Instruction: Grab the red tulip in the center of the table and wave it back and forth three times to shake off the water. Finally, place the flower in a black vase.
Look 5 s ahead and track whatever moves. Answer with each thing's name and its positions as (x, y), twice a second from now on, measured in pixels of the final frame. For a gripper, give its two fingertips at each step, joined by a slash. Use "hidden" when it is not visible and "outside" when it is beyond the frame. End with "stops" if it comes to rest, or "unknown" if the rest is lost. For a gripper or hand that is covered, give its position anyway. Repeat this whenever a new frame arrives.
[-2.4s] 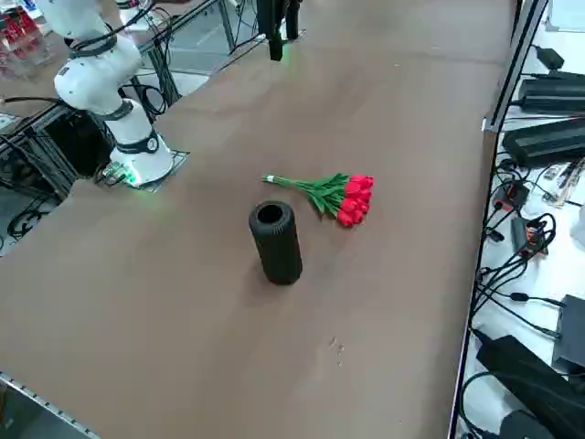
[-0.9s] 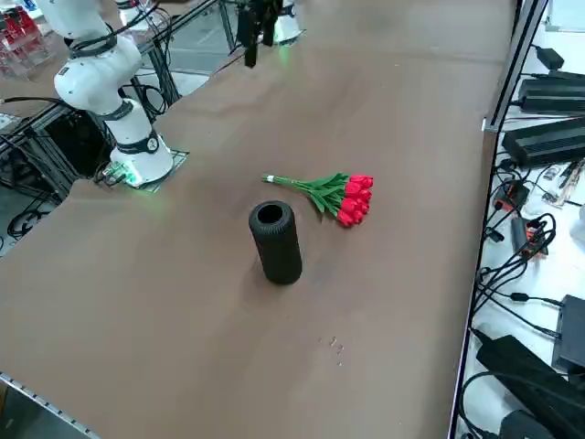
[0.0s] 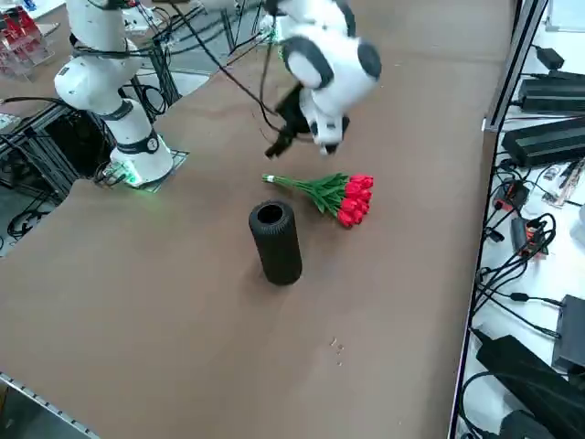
red tulip bouquet: (331, 194) (331, 194) (331, 194) (331, 194) (331, 194) (331, 195) (338, 191) (363, 143) (383, 88) (372, 60) (362, 33)
gripper: (268, 154)/(283, 133) (283, 186)/(296, 164) (292, 190)/(306, 168) (297, 196)/(311, 174) (299, 194)/(308, 179) (302, 190)/(304, 187) (305, 189)/(307, 185) (330, 158)/(332, 155) (345, 120)/(348, 118) (355, 77)/(359, 75) (340, 79)/(345, 77)

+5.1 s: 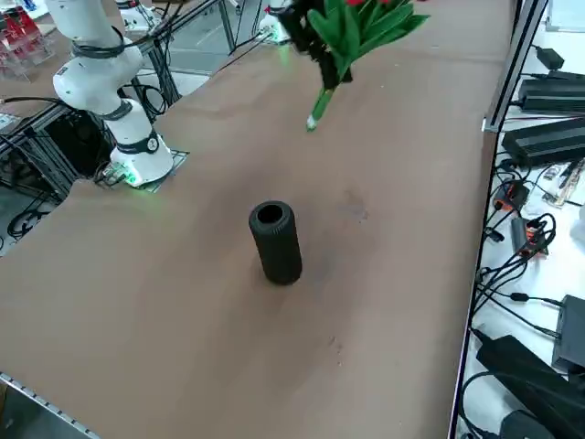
red tulip bouquet: (359, 26) (367, 17) (375, 8) (364, 16) (349, 25) (342, 21) (335, 16) (331, 13) (329, 11) (329, 10) (336, 15)
gripper: (332, 89)/(337, 86) (308, 108)/(314, 106) (333, 79)/(339, 77) (372, 16)/(375, 14) (355, 29)/(358, 27) (298, 87)/(302, 84) (322, 46)/(325, 43) outside (343, 13)/(347, 11) (299, 70)/(303, 67) (314, 54)/(318, 52)

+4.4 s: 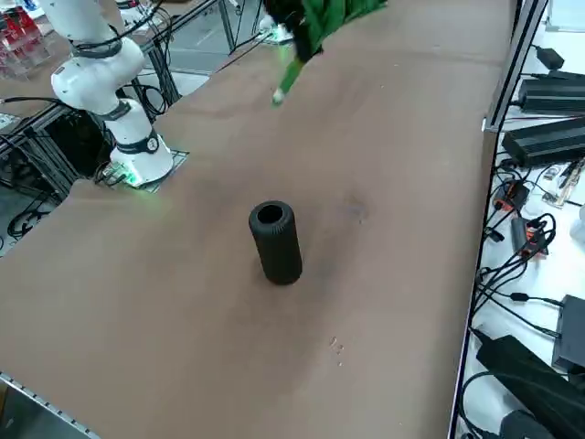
red tulip bouquet: (327, 9) (334, 14) (341, 19) (336, 14) (331, 11) (322, 10) (314, 9) (301, 52) (288, 95) (277, 129) (276, 139)
gripper: (308, 59)/(312, 57) (302, 65)/(307, 63) (354, 6)/(357, 4) outside (311, 53)/(315, 51) (296, 55)/(301, 53) (301, 61)/(307, 58) (295, 133)/(301, 130) (288, 170)/(293, 167) (275, 183)/(280, 180) (279, 188)/(284, 185)

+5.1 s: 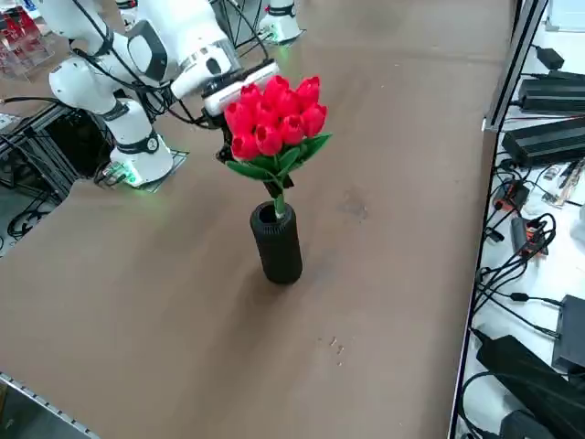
red tulip bouquet: (275, 141) (277, 156) (279, 172) (279, 183) (277, 190) (274, 194) (269, 192) stops
gripper: (279, 193)/(284, 190) (278, 199)/(283, 196) (275, 204)/(280, 200) (260, 205)/(291, 185) (250, 193)/(288, 169) (217, 141)/(258, 124) (221, 89)/(255, 72) (260, 77)/(282, 55) (279, 50)/(295, 31) (279, 59)/(296, 40) (266, 62)/(285, 40)

